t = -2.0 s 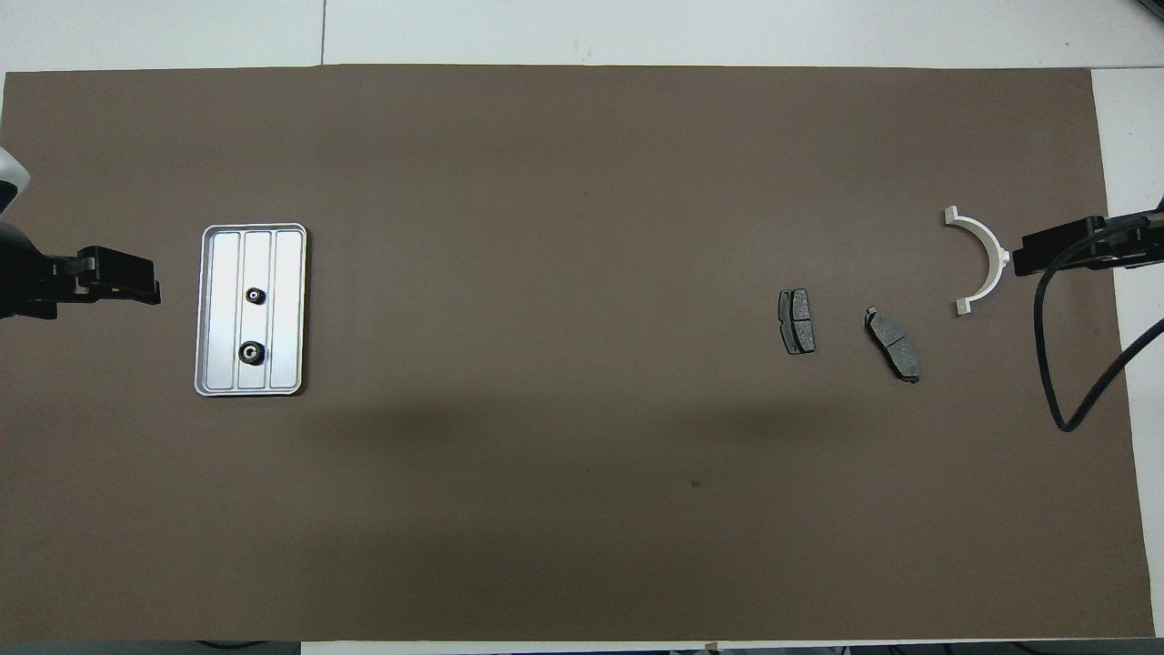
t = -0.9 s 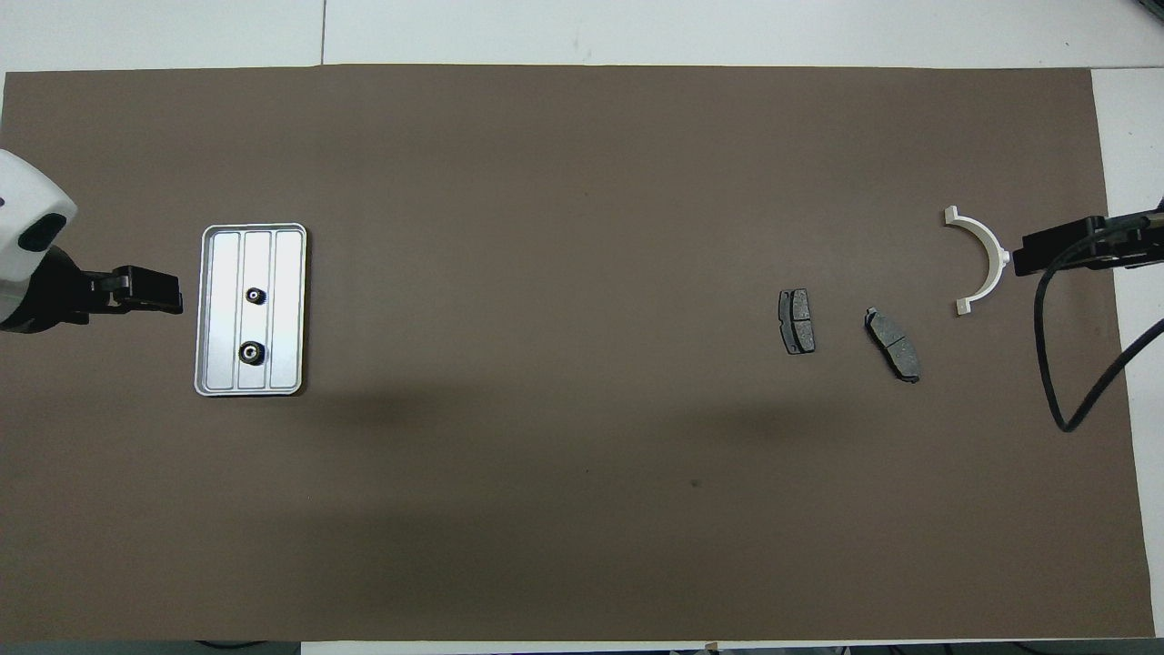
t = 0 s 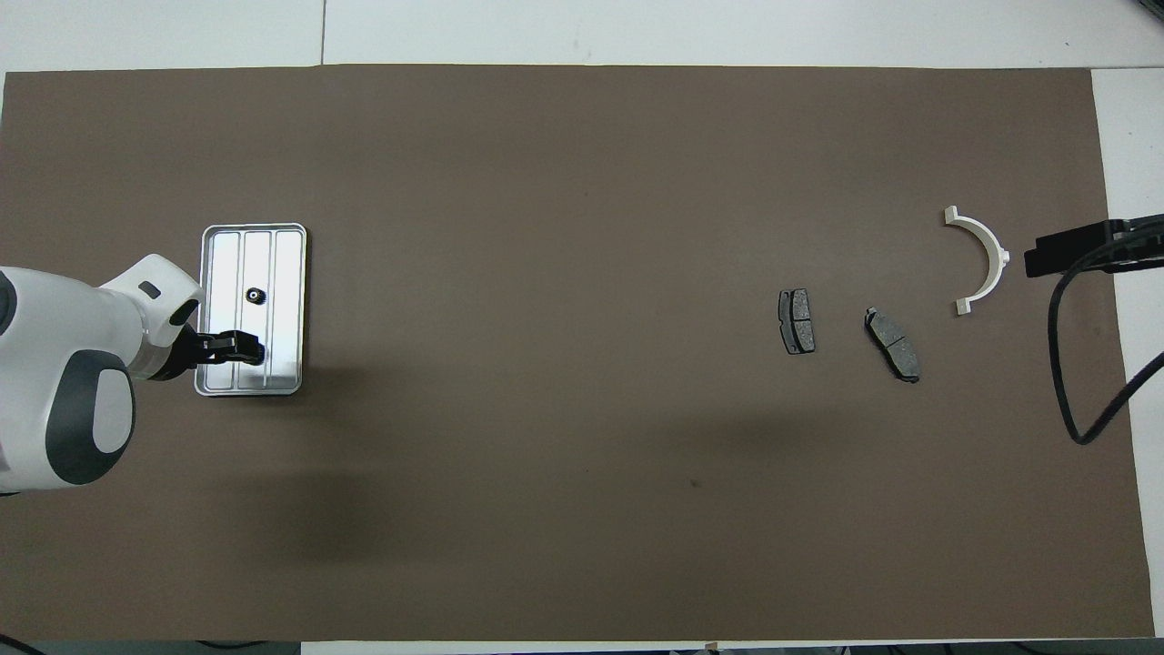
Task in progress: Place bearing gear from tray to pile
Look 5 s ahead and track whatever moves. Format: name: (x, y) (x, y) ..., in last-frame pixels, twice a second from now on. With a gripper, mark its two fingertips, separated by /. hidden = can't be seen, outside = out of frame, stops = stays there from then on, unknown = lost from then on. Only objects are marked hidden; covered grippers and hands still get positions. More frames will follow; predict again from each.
larger black bearing gear: (251, 353) (251, 353) (251, 353) (251, 353) (258, 337) (357, 319) hidden hidden hidden (515, 318) (515, 318)
robot's left gripper: (248, 349)/(192, 357) (262, 342)/(217, 351) (264, 342)/(218, 351) (266, 343)/(226, 351) (259, 345)/(236, 350) (372, 291)/(350, 303) (520, 296)/(499, 309) (518, 294)/(499, 307) (518, 303)/(499, 315) (523, 299)/(491, 320) (415, 264)/(353, 294)
robot's right gripper: (1142, 255)/(1035, 262) (1143, 255)/(1036, 262) (1140, 254)/(1033, 263) (1134, 254)/(1028, 263) (1118, 254)/(1012, 265) (1119, 254)/(1012, 265) (1119, 254)/(1013, 265) (1122, 260)/(1016, 271) (1120, 269)/(1014, 280) (1123, 273)/(1017, 283) (1031, 300)/(924, 288)

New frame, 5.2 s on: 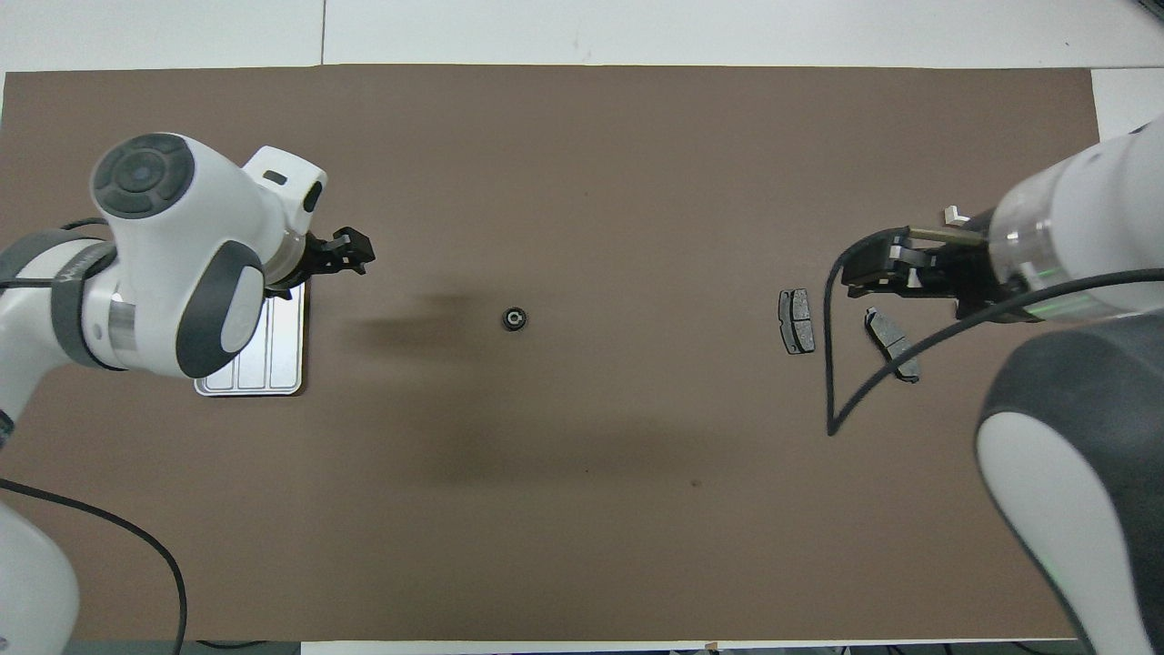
robot's left gripper: (355, 263)/(289, 288) (266, 264)/(204, 278) (261, 274)/(215, 282) (266, 284)/(224, 292) (267, 287)/(228, 295) (265, 287)/(232, 294) (265, 287)/(233, 294) (264, 288)/(238, 294) (262, 291)/(246, 295) (250, 283)/(234, 287) (249, 276)/(233, 281)
robot's right gripper: (964, 305)/(863, 286) (773, 322)/(693, 289) (653, 329)/(588, 294) (587, 315)/(531, 282) (562, 310)/(506, 277) (537, 326)/(480, 296) (540, 337)/(487, 308) (540, 334)/(492, 307) (539, 331)/(495, 307) (525, 324)/(499, 310) (526, 319)/(507, 309)

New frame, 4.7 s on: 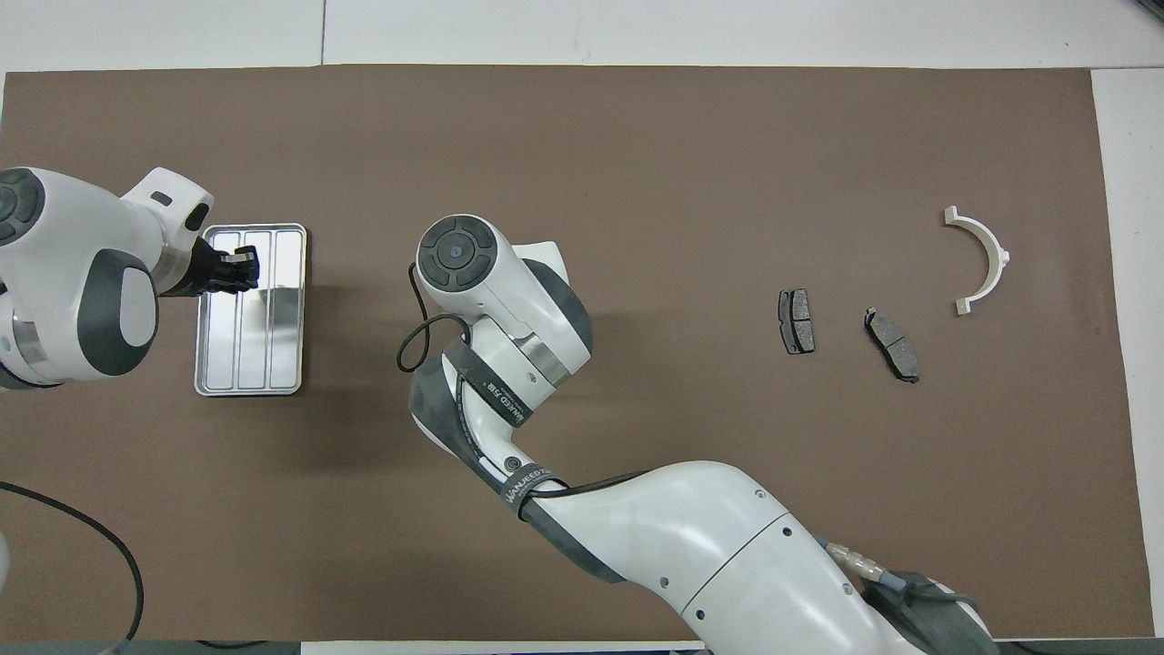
smaller black bearing gear: (240, 284) (249, 280) (395, 288) hidden hidden hidden (529, 315) (529, 315) (529, 315) (529, 315) hidden
robot's left gripper: (247, 278)/(231, 283) (258, 273)/(242, 279) (386, 272)/(371, 281) (534, 294)/(520, 303) (531, 302)/(518, 311) (535, 300)/(510, 315) (424, 236)/(366, 278) (188, 280)/(102, 315) (149, 313)/(60, 347) (152, 285)/(67, 319) (147, 283)/(62, 312)
robot's right gripper: (522, 322)/(502, 311) (551, 302)/(530, 292) (673, 219)/(646, 213) (848, 168)/(820, 171) (877, 186)/(853, 191) (858, 208)/(836, 212) (849, 209)/(827, 214) (850, 222)/(801, 227) (713, 278)/(642, 257) (603, 331)/(537, 299) (562, 331)/(504, 302)

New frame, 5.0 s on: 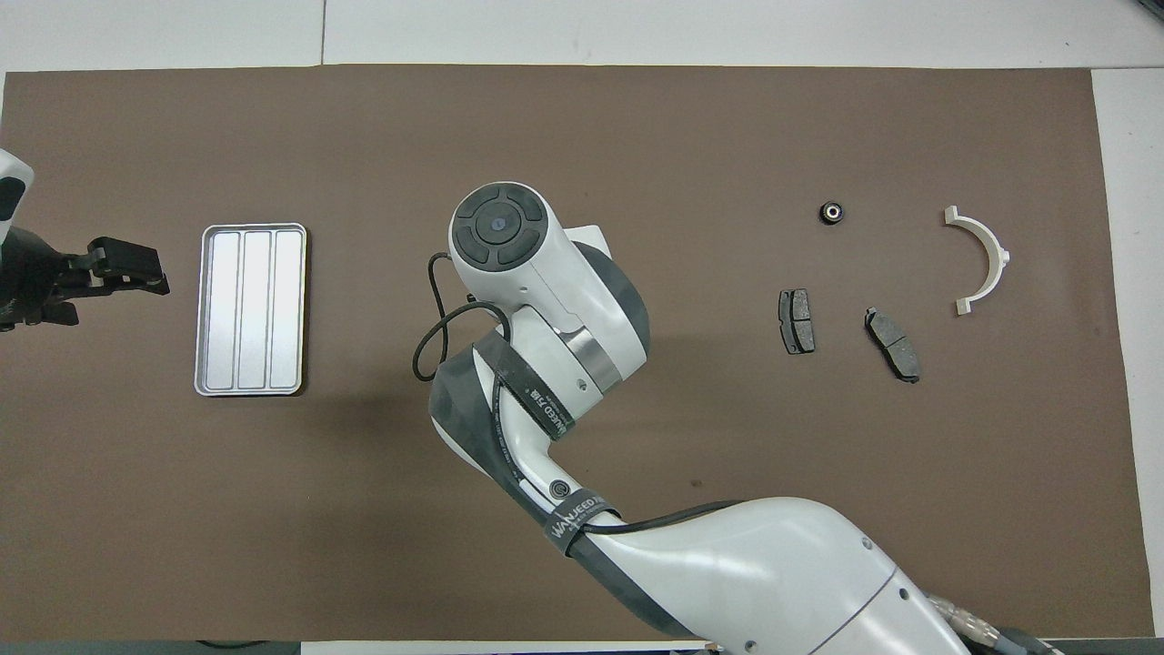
robot's right gripper: (562, 331)/(504, 302) (561, 324)/(505, 295) (562, 319)/(507, 293) (559, 315)/(509, 291) (558, 317)/(513, 296) (557, 321)/(516, 301) (542, 322)/(520, 311) (544, 321)/(530, 314) (703, 221)/(685, 218) (888, 171)/(870, 175) (919, 176)/(903, 181)

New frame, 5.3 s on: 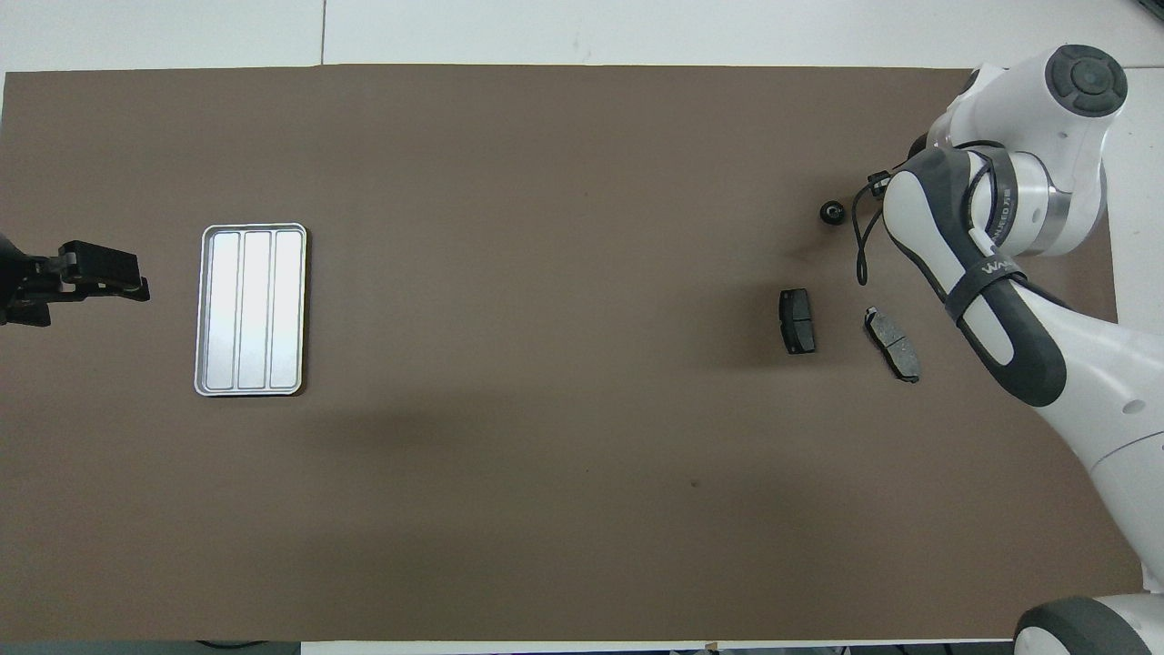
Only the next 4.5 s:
robot's right gripper: (897, 186)/(882, 191) (889, 195)/(874, 199) (906, 192)/(865, 204) (1019, 193)/(935, 213) (1104, 242)/(1005, 267) (1126, 280)/(1025, 304) (1130, 282)/(1031, 302) stops

